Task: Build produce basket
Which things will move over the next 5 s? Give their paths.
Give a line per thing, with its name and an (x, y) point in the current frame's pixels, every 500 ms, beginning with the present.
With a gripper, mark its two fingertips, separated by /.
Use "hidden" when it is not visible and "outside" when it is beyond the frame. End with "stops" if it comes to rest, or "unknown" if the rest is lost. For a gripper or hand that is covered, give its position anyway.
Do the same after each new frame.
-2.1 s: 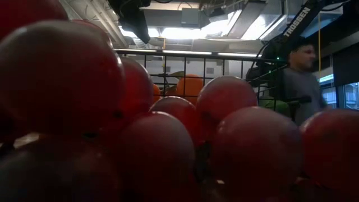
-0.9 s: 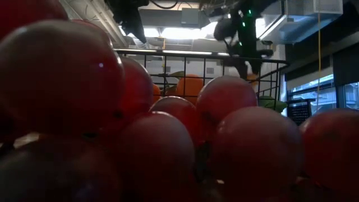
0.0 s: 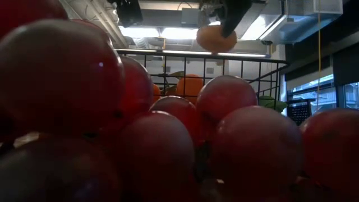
yellow-orange oval fruit: (217, 39) (210, 63) (214, 85) (213, 84) (212, 84) (211, 84) hidden hidden hidden hidden hidden
robot's left gripper: (145, 20)/(139, 4) (141, 10)/outside (139, 6)/outside (139, 10)/outside (139, 10)/outside (139, 10)/outside (139, 11)/outside (137, 12)/outside (132, 12)/outside (130, 11)/outside (131, 13)/outside
robot's right gripper: (225, 39)/(222, 44) (216, 61)/(216, 65) (223, 87)/(222, 89) (221, 86)/(221, 88) (220, 85)/(220, 88) (219, 85)/(220, 88) (219, 91)/(219, 94) (224, 75)/(224, 80) (233, 43)/(236, 50) (284, 28)/(294, 36) (306, 64)/(320, 72)

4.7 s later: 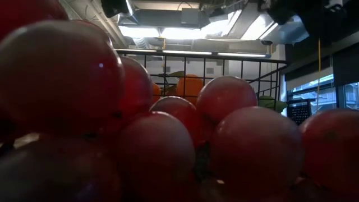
carrot with green leaves: hidden hidden hidden hidden hidden (305, 103) (289, 64) (262, 38) (257, 38) (249, 49) (242, 71)
black wire basket: (194, 94) (194, 94) (194, 94) (194, 94) (189, 94) (186, 94) stops
orange with leaf: (190, 88) (190, 88) (190, 88) (190, 88) (186, 88) (182, 88) stops
robot's right gripper: (312, 38)/(323, 46) (306, 89)/(321, 93) (310, 128)/(327, 131) (311, 135)/(320, 136) (303, 134)/(304, 134) (290, 107)/(290, 107) (268, 66)/(268, 66) (247, 40)/(247, 40) (242, 33)/(242, 33) (236, 56)/(236, 56) (228, 67)/(231, 69)

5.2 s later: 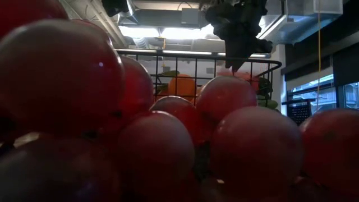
carrot with green leaves: (239, 80) (240, 93) (240, 93) (240, 93) (240, 93) (239, 93) hidden hidden hidden hidden hidden
robot's right gripper: (228, 68)/(232, 70) (229, 63)/(234, 66) (267, 49)/(270, 53) (272, 49)/(274, 53) (264, 71)/(264, 75) (259, 86)/(260, 89) (274, 90)/(274, 93) (278, 100)/(276, 103) (274, 113)/(273, 115) (269, 114)/(268, 117) (268, 118)/(268, 119)

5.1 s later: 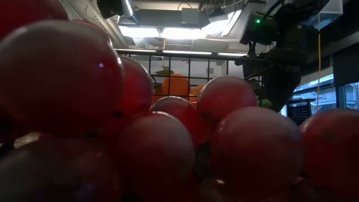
dark grape bunch: (273, 119) (275, 119) (261, 86) (244, 59) (221, 62) (222, 83) (222, 84) (227, 88) stops
robot's left gripper: (126, 15)/outside (126, 15)/outside (126, 15)/outside (126, 15)/outside (126, 15)/outside (126, 15)/outside (126, 15)/outside (121, 18)/(116, 2) (120, 34)/(120, 24) (120, 52)/(117, 45) (127, 88)/(123, 84)
robot's right gripper: (269, 119)/(269, 119) (276, 106)/(276, 106) (282, 86)/(282, 86) (247, 43)/(247, 43) (227, 59)/(227, 59) (227, 78)/(227, 78) (228, 76)/(227, 78) (224, 55)/(223, 59) (209, 22)/(210, 26) (212, 31)/(214, 34) (217, 39)/(217, 42)

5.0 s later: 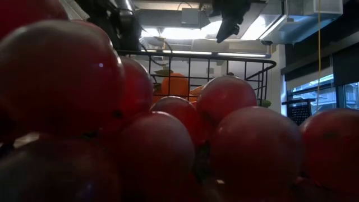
robot's left gripper: (127, 88)/(123, 84) (131, 110)/(127, 109) (130, 110)/(126, 110) (131, 110)/(126, 110) (132, 110)/(126, 109) (139, 118)/(128, 118) (136, 128)/(125, 128) (137, 128)/(127, 129) (135, 130)/(128, 132) (128, 126)/(126, 126) (130, 104)/(130, 104)

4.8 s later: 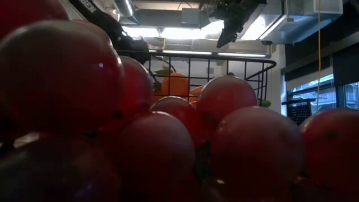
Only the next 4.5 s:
red chili pepper: hidden (136, 79) (154, 52) (172, 46) (194, 42) (206, 56) (220, 91) stops
robot's left gripper: (129, 115)/(128, 115) (136, 83)/(136, 83) (159, 57)/(159, 55) (177, 49)/(176, 45) (199, 48)/(198, 44) (212, 66)/(211, 60) (212, 71)/(213, 64) (192, 58)/(193, 53) (159, 74)/(161, 71) (142, 99)/(143, 100)
robot's right gripper: (218, 44)/(218, 47) (218, 44)/(218, 47) (216, 43)/(216, 46) (220, 22)/(216, 28) (220, 19)/(215, 25) (220, 19)/(216, 25) (231, 19)/(225, 25) (230, 19)/(224, 25) (226, 19)/(220, 24) (216, 19)/(210, 23)

